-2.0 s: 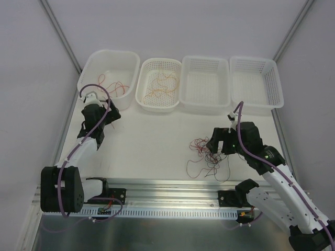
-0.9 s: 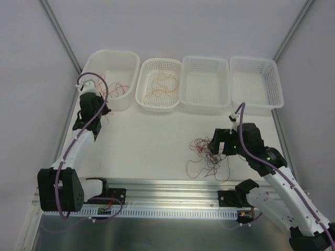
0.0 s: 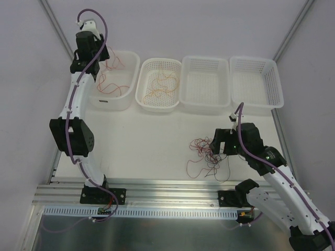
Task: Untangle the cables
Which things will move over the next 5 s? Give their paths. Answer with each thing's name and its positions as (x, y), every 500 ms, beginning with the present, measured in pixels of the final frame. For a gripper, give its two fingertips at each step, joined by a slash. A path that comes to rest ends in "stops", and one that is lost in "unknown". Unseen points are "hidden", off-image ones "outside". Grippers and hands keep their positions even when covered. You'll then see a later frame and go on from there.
orange-red cable: (111, 65) (113, 81) stops
short red cable: (201, 146) (201, 146) (201, 146) (200, 146) (185, 141) (184, 141) (186, 142) (188, 144) (188, 143) (194, 132) (204, 121)
short black cable: (213, 158) (213, 158) (213, 158) (211, 158) (186, 150) (181, 149) (181, 149) (181, 150) (181, 150) (174, 146) (159, 145)
tangle of red and black cables: (209, 157) (209, 157) (209, 157) (207, 157) (186, 149) (183, 148) (183, 148) (182, 148) (182, 148) (177, 146) (165, 146)
robot's left gripper: (99, 51)/(106, 50) (96, 67)/(115, 64) (113, 99)/(131, 97) (145, 143)/(161, 143) (150, 146)/(166, 146) (155, 146)/(172, 146) (169, 136)/(186, 137) (168, 140)/(184, 141) (168, 140)/(184, 141) (168, 140)/(180, 141) (153, 138)/(161, 137)
robot's right gripper: (210, 145)/(228, 144) (211, 147)/(229, 145) (215, 148)/(234, 149) (209, 157)/(226, 159) (185, 145)/(193, 144) (201, 145)/(211, 145) (213, 144)/(223, 146) (207, 145)/(217, 146) (197, 139)/(203, 137) (200, 137)/(200, 137) (228, 108)/(228, 108)

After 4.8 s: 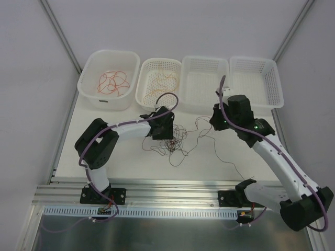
short red cable: (197, 127) (212, 114) (229, 103) (205, 125) (192, 150) (191, 150) (184, 145) (185, 121) (197, 111) (204, 97) (203, 74)
short black cable: (171, 145) (146, 145) (132, 144) (135, 147) (136, 148) (136, 149) (136, 149) (137, 145) stops
tangle of red and black cables: (175, 145) (154, 146) (142, 146) (144, 148) (144, 151) (144, 151) (144, 151) (148, 148) (146, 148) stops
robot's left gripper: (162, 138)/(171, 138) (138, 141)/(147, 140) (120, 141)/(130, 138) (128, 141)/(141, 139) (131, 142)/(147, 141) (132, 144)/(147, 142) (133, 146)/(148, 144) (133, 145)/(143, 144) (133, 146)/(142, 144) (129, 138)/(146, 135) (124, 137)/(141, 138)
robot's right gripper: (210, 121)/(210, 121) (243, 102)/(243, 102) (267, 87)/(267, 87) (225, 135)/(234, 136) (194, 135)/(207, 130) (172, 138)/(180, 134) (174, 132)/(174, 132) (214, 97)/(214, 97) (230, 93)/(230, 93) (220, 75)/(220, 75) (219, 49)/(219, 49)

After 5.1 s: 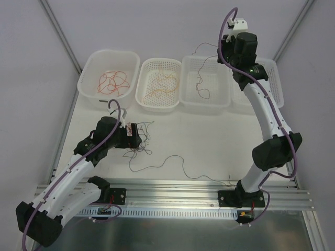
short red cable: (203, 72) (203, 78) (203, 83) stops
short black cable: (137, 146) (137, 146) (146, 146) (170, 147) (183, 148) (181, 149) (177, 148) (181, 140) (212, 130) (215, 130) (196, 139)
tangle of red and black cables: (145, 149) (145, 149) (153, 149) (172, 150) (184, 149) (182, 149) (176, 148) (159, 142) (151, 139) (151, 145) (156, 147)
robot's left gripper: (123, 138)/(141, 140) (122, 143)/(140, 143) (128, 137)/(143, 135) (173, 142)/(186, 147) (150, 135)/(166, 135) (156, 140)/(165, 139) (155, 134)/(156, 134) (123, 116)/(124, 116) (86, 109)/(87, 109) (112, 117)/(113, 117) (136, 124)/(137, 124)
robot's right gripper: (219, 50)/(219, 50) (205, 82)/(221, 82) (209, 106)/(226, 106) (216, 123)/(234, 122) (201, 138)/(217, 139) (186, 141)/(203, 143) (186, 146)/(195, 148) (208, 142)/(208, 142) (241, 134)/(241, 134) (227, 136)/(228, 137) (195, 135)/(208, 134)

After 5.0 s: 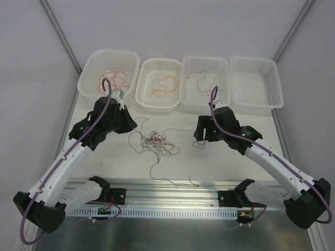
short black cable: (196, 139) (181, 141) (181, 141) (211, 130) (238, 117) (248, 109) (250, 103) (217, 138) (210, 144) stops
tangle of red and black cables: (157, 147) (157, 147) (159, 143) (172, 134) (183, 127) (187, 124) (189, 122) (178, 141) (176, 145) stops
robot's left gripper: (136, 124)/(137, 124) (137, 124)/(138, 124) (125, 112)/(126, 112) (83, 98)/(84, 98) (63, 106)/(64, 106) (57, 122)/(58, 121) (59, 122)/(60, 122) (93, 138)/(105, 133) (135, 137)/(151, 136) (168, 138)/(183, 140) (179, 137)/(193, 140)
robot's right gripper: (195, 135)/(208, 134) (162, 148)/(175, 142) (173, 143)/(173, 143) (222, 129)/(222, 129) (255, 118)/(255, 118) (269, 107)/(269, 107) (270, 98)/(270, 98) (222, 141)/(235, 145) (200, 137)/(213, 136) (189, 141)/(197, 140) (194, 138)/(194, 138)

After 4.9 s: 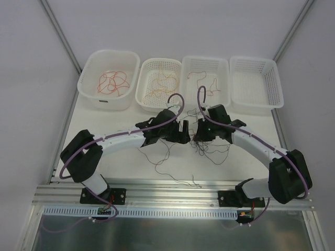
short black cable: (208, 145) (208, 143) (210, 135) (239, 109) (226, 117) (211, 122) (195, 124) (183, 131) (192, 128) (234, 96) (241, 97)
tangle of red and black cables: (177, 145) (176, 144) (170, 143) (149, 143) (143, 146) (143, 149) stops
robot's left gripper: (176, 136)/(190, 139) (184, 138)/(195, 142) (182, 138)/(182, 138) (142, 138)/(143, 138) (144, 143)/(149, 142) (135, 135)/(153, 137) (153, 131)/(168, 132) (173, 128)/(184, 126) (172, 129)/(173, 129) (147, 132)/(154, 130) (132, 136)/(149, 135)
robot's right gripper: (194, 140)/(194, 140) (195, 137)/(195, 137) (209, 128)/(209, 128) (244, 103)/(244, 103) (224, 115)/(224, 115) (214, 117)/(214, 117) (194, 119)/(194, 119) (179, 124)/(179, 124) (190, 115)/(190, 115) (236, 83)/(236, 83) (252, 75)/(263, 79)

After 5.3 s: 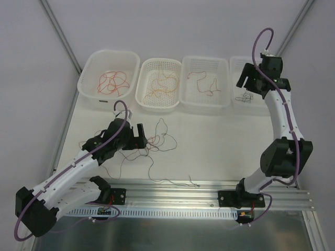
tangle of red and black cables: (143, 149) (143, 149) (142, 148) (147, 145) (145, 141) (141, 137) (142, 135) (150, 145) (155, 154) (156, 159) (156, 158)
robot's left gripper: (128, 142)/(147, 141) (128, 147)/(146, 146) (129, 150)/(146, 149) (132, 151)/(145, 150) (139, 142)/(140, 142) (119, 137)/(119, 136) (114, 137)/(114, 136) (143, 142)/(143, 142) (156, 152)/(156, 152) stops
robot's right gripper: (238, 84)/(253, 89) (178, 132)/(190, 129) (173, 141)/(173, 141) (180, 124)/(180, 124) (198, 122)/(198, 122) (257, 98)/(257, 98) (264, 98)/(264, 98) (213, 131)/(226, 131) (176, 133)/(184, 135) (167, 143)/(173, 145) (162, 141)/(167, 143)

